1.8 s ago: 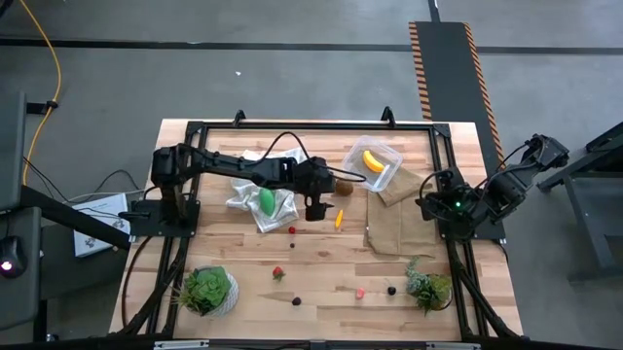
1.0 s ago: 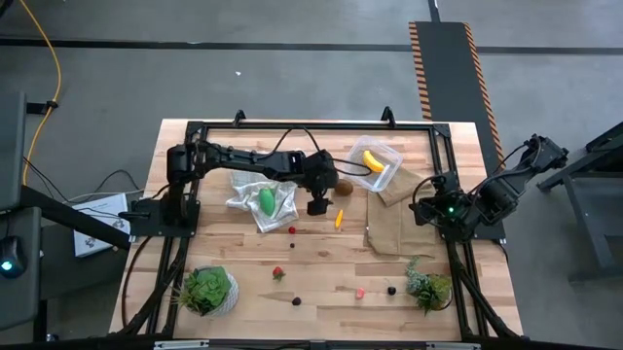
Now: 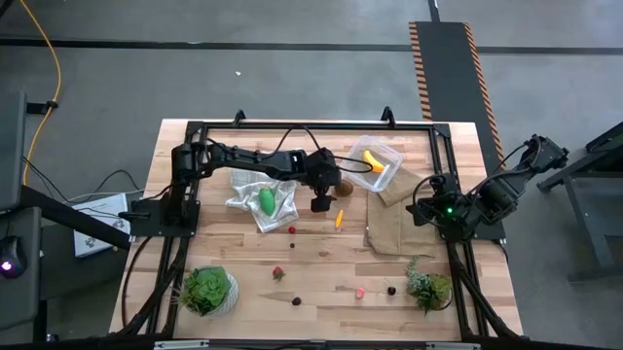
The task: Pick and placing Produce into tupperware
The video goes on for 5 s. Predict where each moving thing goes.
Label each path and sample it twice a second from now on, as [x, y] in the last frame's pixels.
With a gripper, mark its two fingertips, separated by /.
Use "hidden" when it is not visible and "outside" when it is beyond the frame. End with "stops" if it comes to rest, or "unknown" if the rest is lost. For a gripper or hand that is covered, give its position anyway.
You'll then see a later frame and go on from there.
robot's right gripper: [406, 207]/[416, 204] [406, 207]/[415, 204] [406, 207]/[415, 204] [406, 205]/[415, 203] [405, 205]/[415, 202] [405, 205]/[415, 202] [405, 205]/[415, 202] [406, 204]/[415, 202] [406, 205]/[415, 202] [405, 198]/[414, 195] [405, 191]/[415, 188]

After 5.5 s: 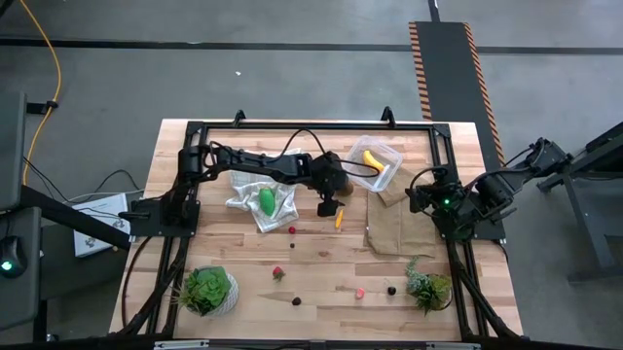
brown kiwi: [344, 188] [344, 188] [344, 188] [349, 190] [354, 192] [354, 192] [354, 192] [354, 192] [354, 192] [358, 197] [363, 205]
robot's left gripper: [346, 185]/[344, 205] [341, 183]/[342, 202] [338, 180]/[340, 200] [337, 188]/[339, 206] [342, 193]/[343, 212] [345, 188]/[347, 207] [349, 194]/[349, 214] [347, 190]/[348, 210] [346, 186]/[348, 205] [346, 189]/[348, 208] [351, 203]/[349, 221]

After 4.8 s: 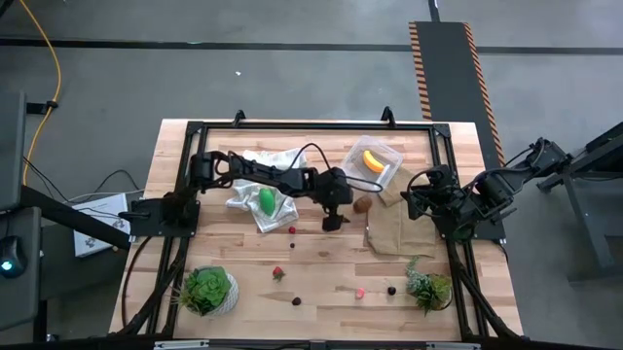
robot's left gripper: [351, 202]/[349, 221] [351, 207]/[350, 225] [338, 200]/[338, 216] [305, 204]/[305, 209] [280, 196]/[280, 197] [260, 203]/[260, 204] [257, 197]/[257, 198] [253, 204]/[253, 205] stops
robot's right gripper: [401, 193]/[410, 188] [401, 193]/[410, 188] [406, 198]/[414, 192] [411, 206]/[418, 201] [386, 227]/[391, 229] [381, 217]/[390, 221] [354, 207]/[366, 213] [357, 203]/[374, 213] [358, 200]/[375, 209] [355, 204]/[372, 213] [354, 206]/[370, 215]

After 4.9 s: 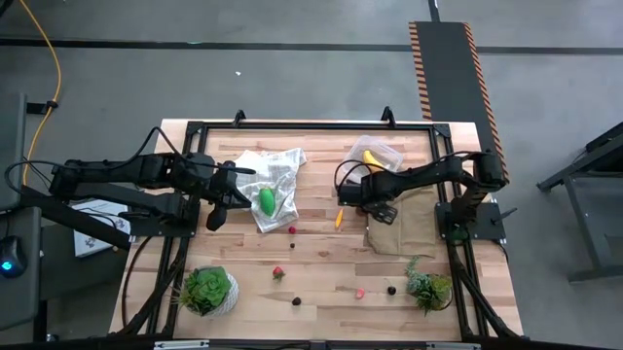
brown kiwi: [363, 206] [363, 206] [360, 206] [358, 206] [349, 210] [349, 201] [351, 185] [359, 175] [359, 161] [373, 140] [391, 116]
robot's right gripper: [354, 205]/[371, 214] [356, 202]/[372, 210] [355, 200]/[368, 207] [353, 201]/[365, 208] [342, 203]/[355, 209] [338, 195]/[352, 199] [345, 178]/[360, 180] [353, 170]/[368, 171] [349, 155]/[364, 157] [358, 125]/[373, 127] [387, 93]/[401, 94]

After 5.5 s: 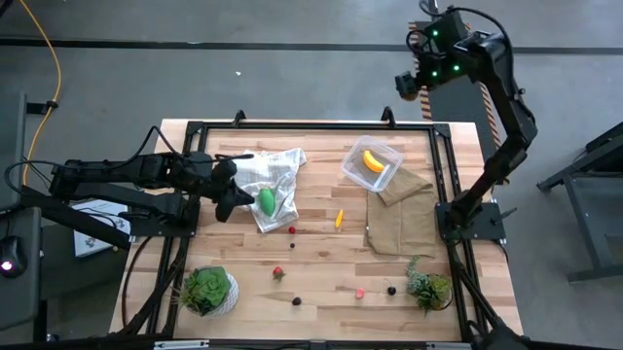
brown kiwi: [409, 92] [405, 128] [393, 158] [375, 165] [365, 167] [361, 167] stops
robot's left gripper: [254, 200]/[254, 201] [255, 192]/[255, 193] [256, 189]/[256, 190] [259, 195]/[260, 195] [260, 197]/[260, 198] [258, 200]/[258, 201] [252, 203]/[253, 203] [258, 203]/[258, 203] [263, 205]/[268, 207] [254, 204]/[269, 203] [263, 201]/[278, 198]
robot's right gripper: [397, 90]/[409, 85] [400, 132]/[410, 125] [383, 160]/[392, 153] [366, 168]/[374, 161] [360, 170]/[367, 162] [361, 172]/[370, 162] [349, 150]/[358, 141] [338, 131]/[344, 120] [344, 134]/[352, 123] [352, 138]/[359, 125] [354, 140]/[359, 126]

